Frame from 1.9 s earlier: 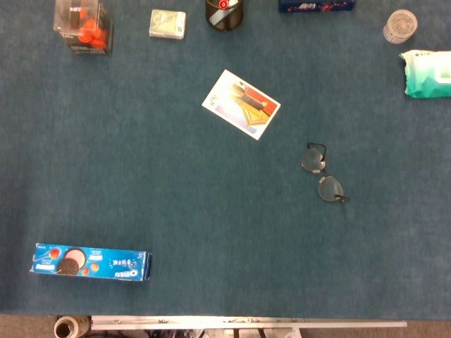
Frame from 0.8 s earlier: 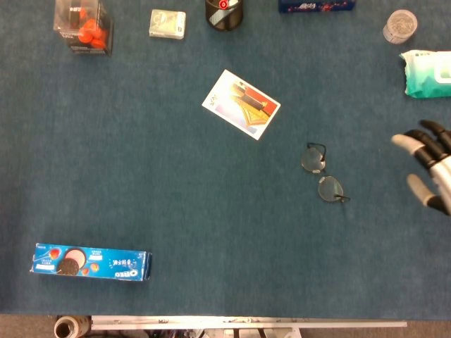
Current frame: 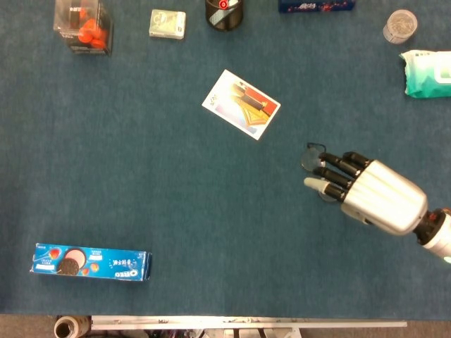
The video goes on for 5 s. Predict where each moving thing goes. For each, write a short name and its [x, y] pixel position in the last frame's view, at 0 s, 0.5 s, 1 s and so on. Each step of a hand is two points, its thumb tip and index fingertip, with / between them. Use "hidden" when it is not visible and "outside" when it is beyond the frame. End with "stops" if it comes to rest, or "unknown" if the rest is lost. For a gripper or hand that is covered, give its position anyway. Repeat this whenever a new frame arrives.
five-fingered robot hand: [342, 206]/[305, 182] [335, 197]/[295, 185] [336, 191]/[297, 182] [339, 184]/[301, 175] [339, 176]/[304, 164] [339, 168]/[305, 153] [327, 175]/[292, 156] [318, 188]/[278, 169] [317, 191]/[275, 176] [324, 178]/[286, 163] [327, 168]/[294, 152]

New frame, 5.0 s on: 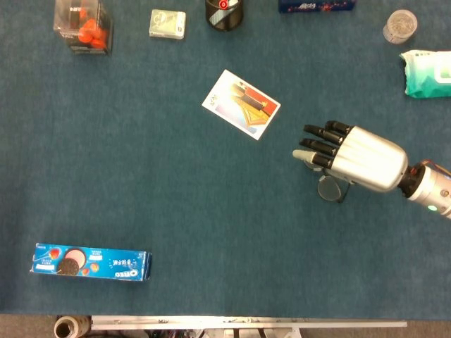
five-fingered robot hand: [327, 169]/[294, 153] [327, 161]/[296, 143] [323, 158]/[293, 140] [314, 165]/[283, 148] [314, 171]/[281, 156] [320, 166]/[289, 150] [324, 164]/[293, 146] [327, 162]/[298, 144] [325, 165]/[295, 147] [316, 169]/[289, 153] [321, 166]/[293, 150]

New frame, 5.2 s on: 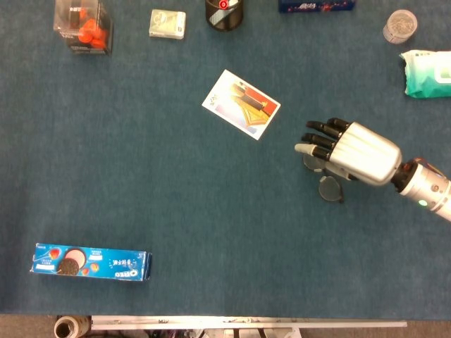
five-fingered robot hand: [325, 164]/[296, 147] [324, 164]/[295, 147] [317, 173]/[288, 156] [305, 187]/[274, 171] [305, 176]/[274, 159] [316, 159]/[286, 139] [319, 162]/[290, 142] [322, 166]/[295, 145] [325, 170]/[298, 150] [329, 171]/[302, 152] [333, 172]/[306, 152]

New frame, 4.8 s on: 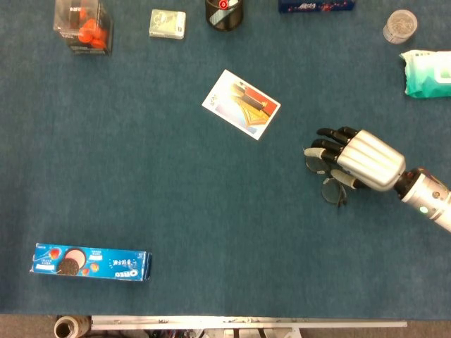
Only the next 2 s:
five-fingered robot hand: [332, 172]/[305, 152] [335, 173]/[308, 153] [342, 163]/[314, 141] outside outside

